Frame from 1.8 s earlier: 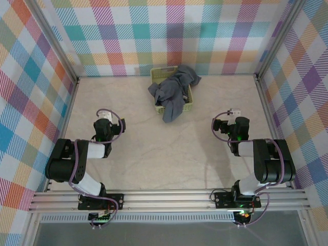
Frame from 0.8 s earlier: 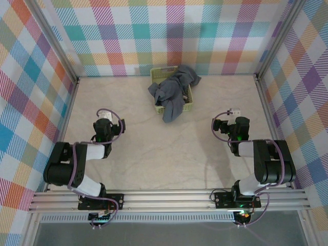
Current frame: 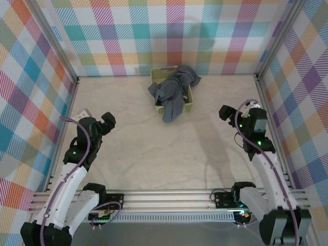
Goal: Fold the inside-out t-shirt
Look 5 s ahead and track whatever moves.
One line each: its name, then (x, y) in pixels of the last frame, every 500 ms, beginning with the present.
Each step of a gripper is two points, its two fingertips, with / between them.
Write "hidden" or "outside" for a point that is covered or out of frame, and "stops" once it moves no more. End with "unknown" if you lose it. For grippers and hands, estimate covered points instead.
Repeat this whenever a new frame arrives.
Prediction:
dark grey t-shirt: (174, 91) (174, 91) (174, 91) (175, 91) (176, 92) (168, 98) (169, 86) (191, 105) (217, 132) stops
green plastic basket: (172, 89) (172, 89) (171, 89) (171, 89) (172, 90) (164, 96) (159, 99) (159, 99) (159, 99) (128, 100) (111, 100)
robot's left gripper: (92, 126)/(108, 115) (112, 130)/(128, 123) (116, 129)/(132, 123) (119, 129)/(134, 123) (119, 130)/(134, 124) (117, 131)/(132, 123) (117, 127)/(133, 119) (124, 114)/(140, 106) (130, 105)/(146, 101) (98, 103)/(112, 99) (99, 93)/(115, 90)
robot's right gripper: (224, 108)/(239, 115) (189, 92)/(205, 95) (166, 88)/(181, 90) (163, 92)/(177, 94) (171, 95)/(172, 95) (161, 99)/(163, 99) (161, 72)/(163, 72) (214, 57)/(216, 57) (214, 111)/(216, 111) (210, 112)/(212, 112) (210, 113)/(212, 114)

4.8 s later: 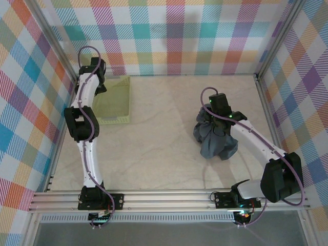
dark grey t-shirt: (216, 133) (216, 133) (216, 133) (193, 127) (171, 121) (167, 119) (168, 119) (168, 118) (160, 123) (156, 123) (161, 116)
green plastic basket: (110, 99) (111, 100) (99, 100) (93, 100) (86, 100) stops
robot's left gripper: (82, 96)/(97, 92) (137, 94)/(154, 92) (127, 103)/(142, 100) (119, 104)/(135, 100) (114, 117)/(130, 109) (142, 128)/(160, 126) (167, 122)/(180, 123) (163, 124)/(163, 124) (130, 135)/(130, 134) (122, 132)/(123, 132) (118, 123)/(118, 123)
robot's right gripper: (210, 113)/(212, 113) (209, 114)/(211, 114) (209, 117)/(211, 117) (192, 116)/(194, 116) (163, 100)/(177, 100) (187, 114)/(202, 116) (199, 119)/(213, 123) (199, 120)/(213, 124) (190, 112)/(202, 114) (181, 107)/(189, 107) (188, 107)/(189, 107)

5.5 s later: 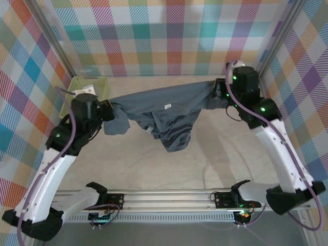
dark grey t-shirt: (166, 109) (174, 131) (173, 133) (173, 133) (173, 133) (173, 133) (173, 132) (173, 118) (174, 118) (176, 138) (175, 133)
robot's left gripper: (107, 104)/(107, 104) (126, 107)/(126, 107) (112, 120)/(127, 117) (125, 132)/(140, 130) (131, 127)/(136, 127) (131, 126)/(131, 126) (125, 121)/(125, 121) (102, 105)/(102, 105) (67, 95)/(67, 95) (89, 76)/(89, 76) (115, 100)/(122, 97)
robot's right gripper: (219, 81)/(219, 81) (209, 103)/(209, 103) (201, 110)/(214, 111) (203, 125)/(215, 127) (208, 126)/(220, 129) (216, 127)/(220, 128) (221, 123)/(222, 123) (247, 100)/(248, 100) (298, 93)/(299, 94) (302, 65)/(303, 65) (232, 74)/(235, 75)

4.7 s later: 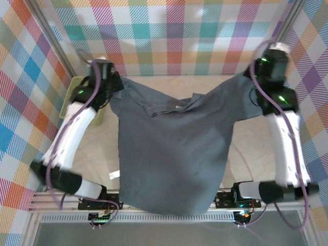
dark grey t-shirt: (177, 145) (174, 128) (174, 127) (174, 126) (176, 120) stops
robot's left gripper: (113, 79)/(113, 79) (111, 95)/(124, 90) (124, 116)/(139, 112) (129, 141)/(143, 136) (135, 133)/(149, 129) (135, 146)/(152, 147) (125, 148)/(143, 147) stops
robot's right gripper: (262, 62)/(262, 62) (223, 68)/(236, 72) (208, 103)/(223, 107) (203, 134)/(214, 139) (210, 120)/(222, 126) (192, 151)/(206, 152) (183, 159)/(194, 158) (187, 157)/(191, 157) (188, 158)/(193, 157) (190, 157)/(192, 156) (189, 156)/(192, 155)

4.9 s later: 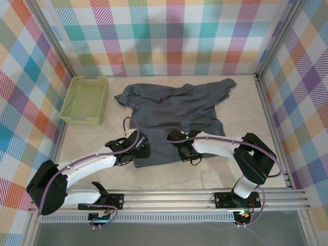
robot's left gripper: (127, 149)/(145, 148) (127, 149)/(145, 149) (142, 145)/(159, 150) (165, 144)/(181, 153) (169, 135)/(172, 136) (172, 124)/(172, 124) (173, 123)/(173, 123) (172, 123)/(172, 123) (173, 123)/(173, 123) (182, 115)/(183, 115) (181, 108)/(181, 108)
robot's right gripper: (189, 156)/(192, 155) (191, 155)/(191, 155) (188, 147)/(188, 147) (188, 140)/(189, 140) (190, 139)/(190, 139) (182, 152)/(192, 148) (169, 156)/(178, 149) (175, 145)/(185, 140) (175, 136)/(186, 132) (167, 133)/(178, 128) (163, 119)/(175, 117)

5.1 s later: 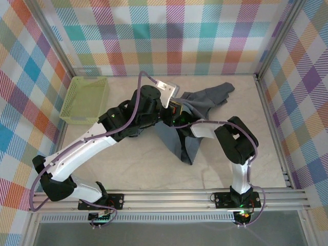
dark grey t-shirt: (178, 118) (175, 114) (173, 111) (169, 113) (165, 119) (164, 129) (169, 134) (172, 138) (170, 121) (157, 102) (135, 121)
robot's left gripper: (180, 106)/(181, 106) (177, 101)/(177, 101) (176, 95)/(176, 95) (144, 77)/(144, 77) (129, 83)/(130, 83) (126, 101)/(126, 101) (122, 122)/(132, 121) (161, 130)/(173, 130) (158, 117)/(159, 117) (134, 97)/(134, 97) (151, 131)/(152, 131)
robot's right gripper: (161, 115)/(174, 114) (162, 110)/(175, 113) (161, 107)/(175, 110) (173, 118)/(173, 118) (167, 127)/(168, 127) (173, 124)/(174, 124) (182, 122)/(183, 121) (185, 136)/(185, 136) (202, 120)/(202, 120) (215, 107)/(215, 107) (176, 121)/(185, 122)

